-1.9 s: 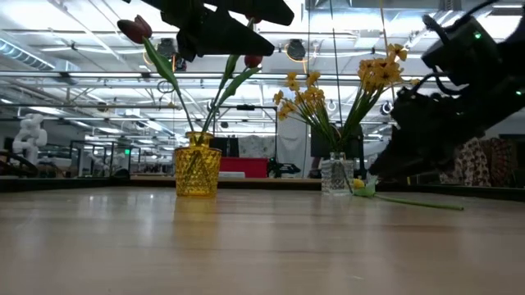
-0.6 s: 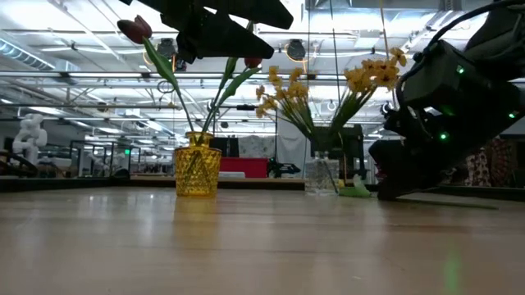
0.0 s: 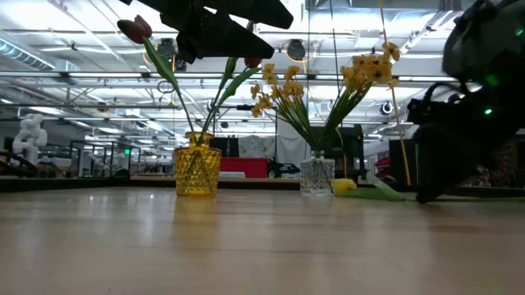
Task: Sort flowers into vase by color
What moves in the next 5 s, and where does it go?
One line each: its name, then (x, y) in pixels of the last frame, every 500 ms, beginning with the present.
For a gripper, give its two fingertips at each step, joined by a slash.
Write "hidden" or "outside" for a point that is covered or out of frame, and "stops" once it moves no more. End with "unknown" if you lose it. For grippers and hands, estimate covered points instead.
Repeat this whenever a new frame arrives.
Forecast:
yellow tulip: (397, 195) hidden hidden hidden (391, 10) (382, 12) (288, 16) (260, 19) stops
robot's left gripper: (272, 52)/(289, 23) (271, 53)/(288, 25) (287, 31)/outside outside outside outside outside outside stops
robot's right gripper: (422, 204)/(422, 204) (418, 148)/(418, 148) (402, 26)/(402, 26) outside outside outside outside (352, 128)/(369, 132) (316, 145)/(351, 151) (298, 152)/(333, 156) (297, 156)/(332, 161)

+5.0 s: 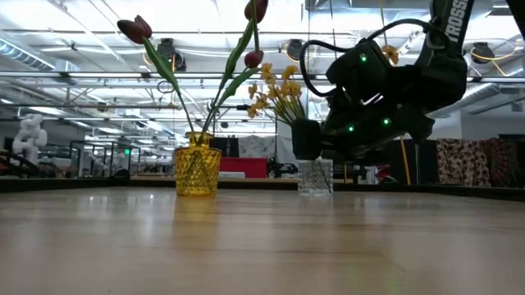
clear glass vase: (315, 175) (315, 175) (315, 175) (318, 175) (331, 174) (344, 172) (358, 173) (358, 174) (355, 174) (351, 174) (349, 175)
robot's right gripper: (297, 156)/(332, 161) (301, 174)/(336, 177) (299, 176)/(333, 177) (306, 176)/(326, 177) (306, 175)/(327, 175) (327, 173)/(349, 172) (348, 176)/(369, 176) (348, 177)/(369, 175) (336, 171)/(358, 173) (338, 179)/(361, 180) (333, 186)/(363, 187)

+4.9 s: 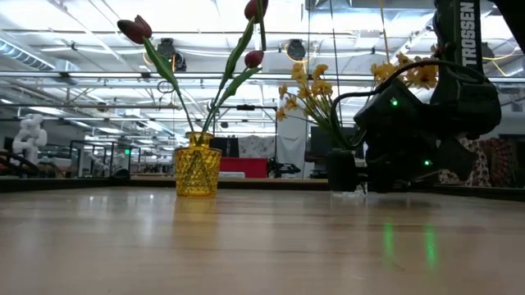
yellow tulip: (262, 18) (262, 18) (277, 18) (293, 18) (296, 20) (294, 20) (304, 22) (328, 29) (341, 42) (336, 56) (332, 53)
robot's left gripper: outside outside outside outside outside outside outside (275, 11)/outside (274, 15)/outside stops
robot's right gripper: (334, 184)/(364, 185) (343, 195)/(377, 194) (379, 155)/(393, 174) outside outside outside outside outside (341, 53)/(341, 53) (338, 76)/(338, 76) (332, 71)/(332, 71)

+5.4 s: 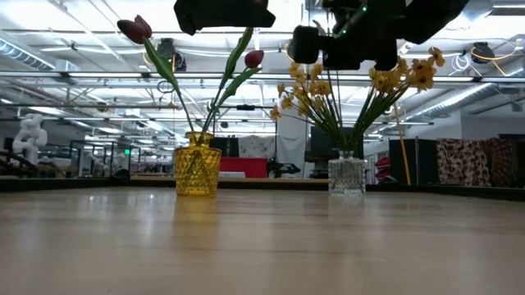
yellow tulip: (329, 54) (330, 64) (332, 72) (333, 78) (333, 84) (328, 87) (316, 92) (301, 100) stops
robot's left gripper: (273, 20)/outside (273, 20)/outside (273, 20)/outside (273, 20)/outside (274, 19)/outside (274, 20)/outside (273, 20)/outside (272, 21)/outside (273, 20)/outside (273, 20)/outside (266, 7)/outside
robot's right gripper: (326, 68)/(326, 68) (328, 75)/(328, 75) (329, 81)/(329, 81) (329, 79)/(329, 79) (332, 90)/(332, 90) (323, 91)/(329, 91) (317, 86)/(332, 83) (329, 75)/(348, 67) (369, 134)/(382, 129) (345, 107)/(356, 103) (333, 95)/(337, 91)

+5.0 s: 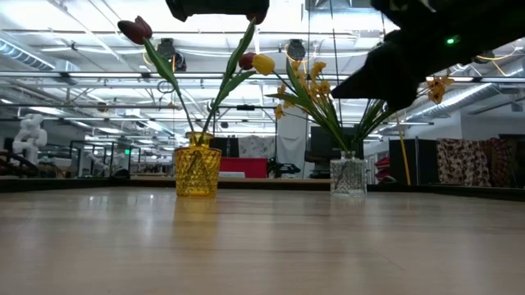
robot's left gripper: (266, 7)/outside (263, 24)/(264, 18) (215, 10)/(215, 10) (183, 43)/(183, 43) (160, 68)/(159, 68) (141, 86)/(141, 86) (143, 75)/(143, 75) (158, 99)/(157, 98) (145, 79)/(144, 79) (141, 77)/(141, 77) (136, 80)/(136, 80)
robot's right gripper: (333, 95)/(337, 91) (326, 95)/(326, 95) (374, 64)/(374, 64) (388, 85)/(388, 85) (392, 102)/(392, 102) (391, 105)/(391, 105) (394, 106)/(394, 106) (396, 114)/(396, 114) (394, 107)/(394, 107) (393, 101)/(393, 101) (394, 97)/(394, 97)

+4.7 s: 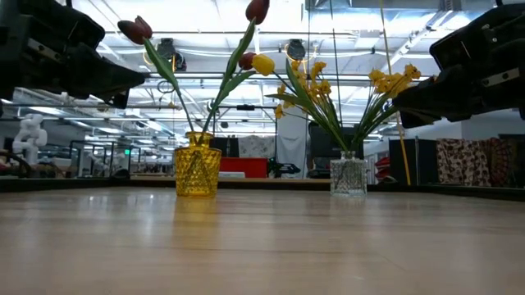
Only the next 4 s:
robot's left gripper: (141, 78)/(141, 78) (134, 80)/(134, 80) (132, 82)/(132, 82) (129, 79)/(129, 79) (132, 83)/(132, 83) (133, 82)/(133, 82) (126, 66)/(126, 66) stops
robot's right gripper: (392, 101)/(392, 101) (394, 97)/(394, 97) (399, 88)/(399, 88) (408, 81)/(408, 81) (409, 81)/(409, 81) (416, 74)/(416, 74) stops

